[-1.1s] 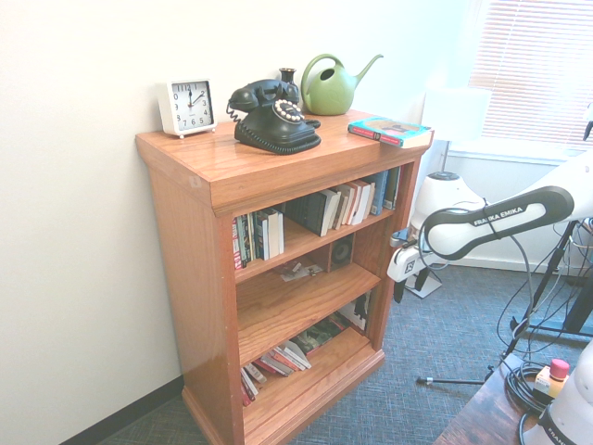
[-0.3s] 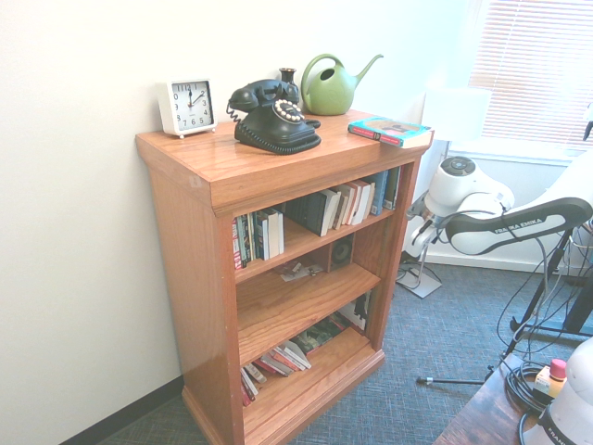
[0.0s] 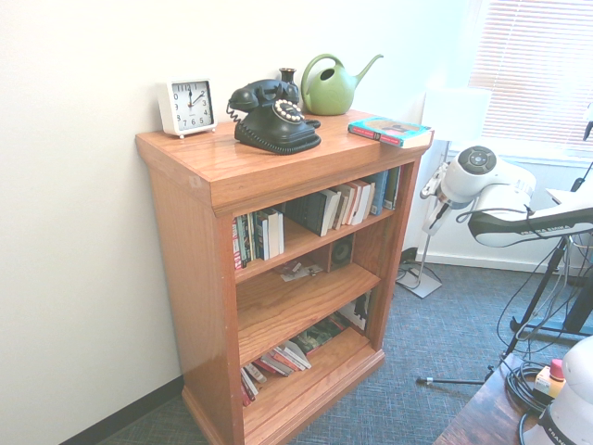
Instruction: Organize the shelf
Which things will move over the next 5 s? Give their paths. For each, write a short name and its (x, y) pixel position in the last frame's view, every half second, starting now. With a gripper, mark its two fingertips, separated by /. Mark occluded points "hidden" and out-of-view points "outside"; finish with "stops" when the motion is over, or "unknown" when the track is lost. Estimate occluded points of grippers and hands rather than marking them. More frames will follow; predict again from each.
teal and red book: (390, 132) (390, 132) (390, 132) (390, 132) (390, 132) (390, 132) (390, 131) (390, 130) (390, 129) (402, 127) (423, 128)
robot gripper: (414, 236)/(423, 213) (427, 189)/(436, 163) (417, 167)/(425, 139) (406, 164)/(413, 137) (398, 160)/(406, 133) (391, 155)/(399, 127) (389, 151)/(396, 126) (389, 146)/(395, 130) (390, 142)/(393, 133) (403, 138)/(407, 132) (424, 137)/(429, 131)

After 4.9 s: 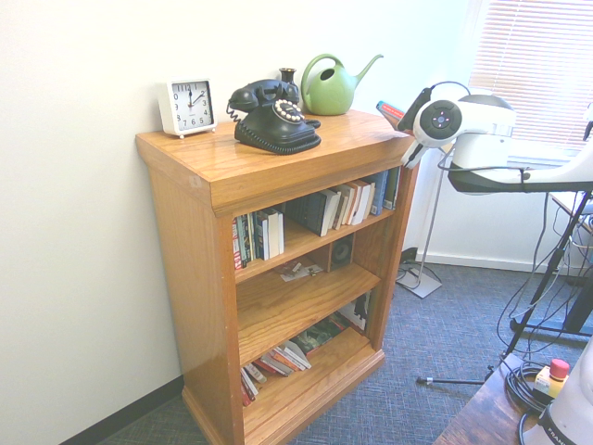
teal and red book: (414, 126) (435, 149) (424, 195) (393, 231) (364, 234) (343, 237) (328, 237) (318, 236) (307, 234) (296, 231) (291, 228)
robot gripper: (416, 135)/(421, 130) (435, 158)/(441, 153) (425, 204)/(432, 199) (396, 238)/(402, 234) (369, 238)/(376, 234) (348, 240)/(354, 235) (333, 239)/(339, 234) (322, 238)/(329, 233) (311, 235)/(317, 230) (298, 230)/(305, 225) (292, 228)/(298, 223)

